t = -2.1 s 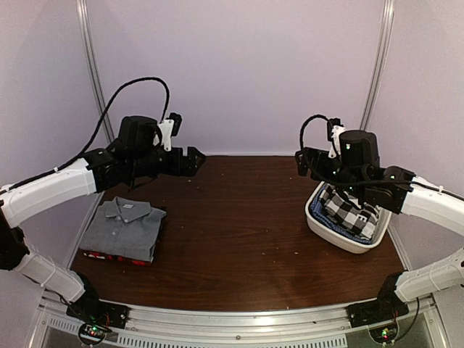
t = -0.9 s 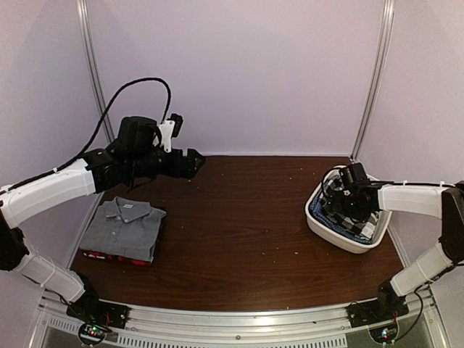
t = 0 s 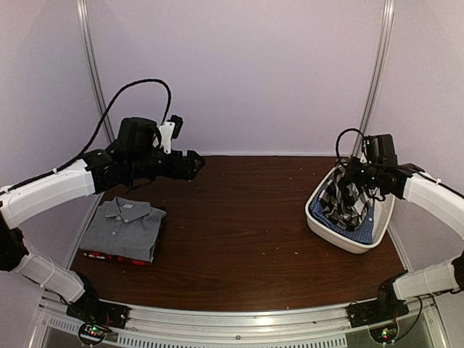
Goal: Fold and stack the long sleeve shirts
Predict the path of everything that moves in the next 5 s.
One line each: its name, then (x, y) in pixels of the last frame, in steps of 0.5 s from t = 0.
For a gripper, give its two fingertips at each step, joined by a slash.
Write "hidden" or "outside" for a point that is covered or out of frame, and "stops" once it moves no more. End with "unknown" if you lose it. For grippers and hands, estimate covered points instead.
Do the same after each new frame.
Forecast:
black and white plaid shirt: (345, 198) (297, 154) (218, 161) (245, 198) (251, 206) (252, 205) (253, 208) (247, 221) (234, 227) stops
robot's left gripper: (178, 158)/(204, 162) (178, 159)/(204, 162) (172, 159)/(198, 162) (185, 178)/(208, 183) (218, 228)/(235, 234) (239, 236)/(252, 242) (254, 241)/(254, 241) (251, 166)/(251, 166) (219, 206)/(219, 206) (218, 204)/(218, 204) (216, 203)/(216, 203)
robot's right gripper: (348, 170)/(348, 171) (291, 82)/(291, 82) (243, 107)/(243, 107) (243, 175)/(255, 176) (259, 153)/(280, 155) (279, 177)/(300, 177) (282, 183)/(303, 184) (287, 170)/(309, 171) (270, 195)/(295, 192) (249, 204)/(273, 202) (244, 210)/(262, 209)

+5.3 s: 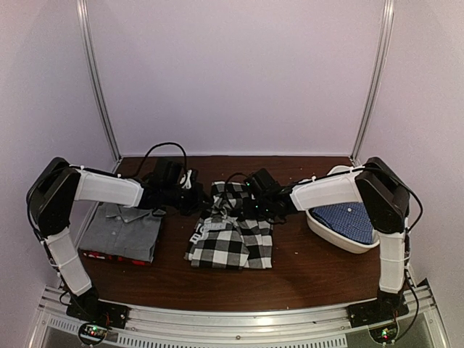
black and white plaid shirt: (232, 229) (232, 208) (236, 159) (241, 122) (231, 183) (233, 243) stops
white plastic basket: (350, 210) (350, 210) (350, 210) (350, 210) (350, 210) (350, 210) (350, 210) (351, 210) (356, 211) (360, 212) (361, 212)
folded blue checked shirt: (344, 210) (344, 210) (344, 210) (344, 210) (344, 210) (344, 210) (344, 210) (345, 210) (350, 213) (355, 215) (356, 216)
robot's left gripper: (215, 204)/(215, 204) (205, 189)/(205, 189) (187, 115)/(187, 115) (157, 41)/(157, 41) (178, 114)/(180, 113) (172, 159)/(186, 152) (199, 197)/(213, 190) (186, 212)/(202, 205) (178, 215)/(195, 207) (165, 218)/(182, 210) (158, 220)/(175, 211)
robot's right gripper: (245, 210)/(253, 209) (256, 186)/(256, 186) (285, 115)/(285, 115) (326, 45)/(326, 45) (290, 106)/(295, 106) (285, 166)/(302, 168) (281, 184)/(298, 190) (295, 190)/(314, 196) (297, 190)/(317, 196) (304, 195)/(325, 200) (316, 217)/(338, 220)

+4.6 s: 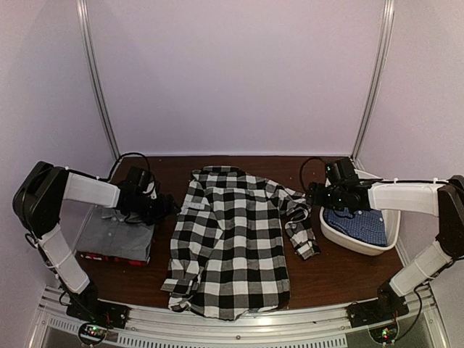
black and white plaid shirt: (233, 243) (233, 243) (233, 243) (233, 243) (233, 243) (233, 243) (233, 243) (233, 242) (231, 240) (229, 233) (236, 222)
white plastic basket: (360, 212) (361, 212) (361, 212) (364, 214) (372, 218) (376, 221) stops
folded blue checked shirt: (355, 215) (356, 216) (356, 216) (359, 218) (367, 222) stops
robot's left gripper: (163, 219)/(180, 210) (158, 220)/(175, 212) (162, 217)/(178, 209) (170, 207)/(187, 200) (171, 206)/(188, 199) (178, 208)/(194, 202) (168, 238)/(181, 235) (177, 240)/(177, 240) (172, 193)/(172, 193) (142, 140)/(142, 140) (135, 143)/(135, 143)
robot's right gripper: (306, 196)/(327, 201) (316, 216)/(338, 218) (298, 183)/(320, 188) (291, 193)/(313, 198) (307, 203)/(330, 207) (305, 202)/(329, 205) (293, 205)/(317, 206) (290, 205)/(314, 207) (290, 212)/(313, 212) (299, 201)/(301, 201) (315, 160)/(318, 161)

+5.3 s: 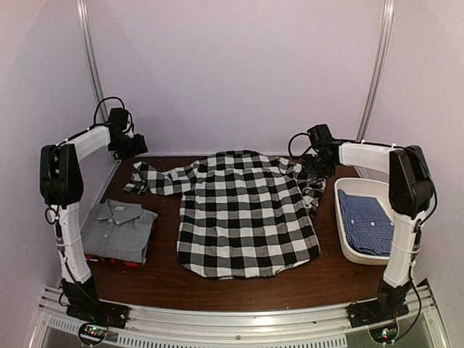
black and white plaid shirt: (241, 214) (241, 214) (241, 214) (235, 216) (227, 227) (226, 227) (226, 227) (226, 227) (226, 226) (224, 224) (221, 228)
robot's left gripper: (136, 156)/(148, 151) (174, 166)/(189, 161) (200, 226)/(215, 221) (184, 242)/(199, 238) (167, 251)/(183, 247) (171, 232)/(188, 228) (174, 227)/(191, 224) (175, 226)/(192, 223) (176, 226)/(192, 223) (178, 223)/(194, 220) (181, 217)/(197, 214)
robot's right gripper: (305, 168)/(323, 169) (283, 194)/(303, 192) (277, 221)/(297, 217) (272, 242)/(292, 238) (256, 258)/(277, 253) (288, 219)/(307, 220) (297, 227)/(314, 229) (307, 212)/(309, 212) (339, 151)/(341, 151) (297, 125)/(299, 125) (221, 201)/(230, 196)

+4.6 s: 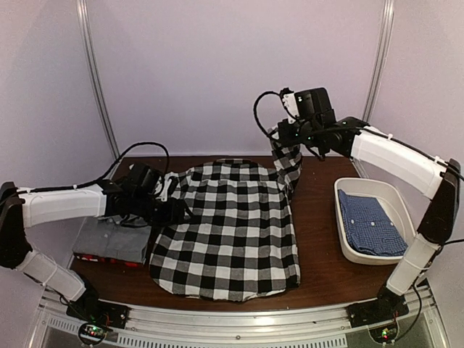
black and white plaid shirt: (223, 224) (220, 228) (220, 228) (220, 228) (220, 228) (220, 228) (219, 227) (216, 226) (216, 225) (214, 224) (210, 223)
robot's left gripper: (178, 222)/(195, 219) (181, 218)/(197, 215) (195, 222)/(212, 220) (224, 216)/(243, 219) (225, 221)/(239, 225) (225, 219)/(226, 220) (209, 164)/(210, 164) (198, 141)/(199, 141) (199, 142)/(200, 142) (200, 140)/(201, 140) (187, 113)/(188, 113)
robot's right gripper: (282, 129)/(284, 129) (218, 202)/(231, 195) (230, 186)/(250, 180) (271, 187)/(292, 184) (281, 198)/(301, 196) (284, 210)/(305, 210) (294, 234)/(313, 236) (289, 259)/(304, 260) (289, 262)/(302, 264) (288, 273)/(291, 274) (267, 263)/(267, 263)

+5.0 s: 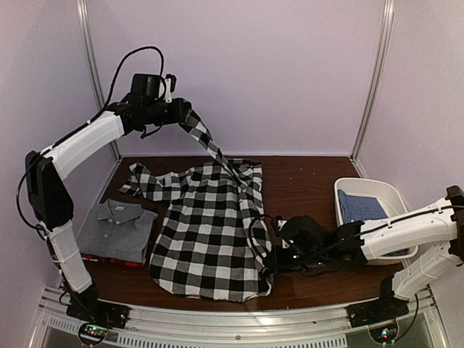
robot's left gripper: (186, 112)/(187, 112) (184, 115)/(184, 115) (189, 112)/(190, 112) (197, 127)/(198, 127) (228, 114)/(228, 114) (218, 118)/(218, 117) (208, 125)/(208, 125) (201, 143)/(201, 143) (216, 172)/(217, 172) (235, 213)/(235, 213) (244, 248)/(244, 248)
robot's right gripper: (263, 263)/(264, 263) (225, 272)/(225, 272) (215, 267)/(217, 267) (236, 221)/(249, 222) (262, 192)/(274, 196) (243, 170)/(250, 173) (231, 179)/(236, 182) (245, 174)/(250, 178) (244, 171)/(251, 176) (259, 148)/(268, 153) (266, 178)/(277, 182)

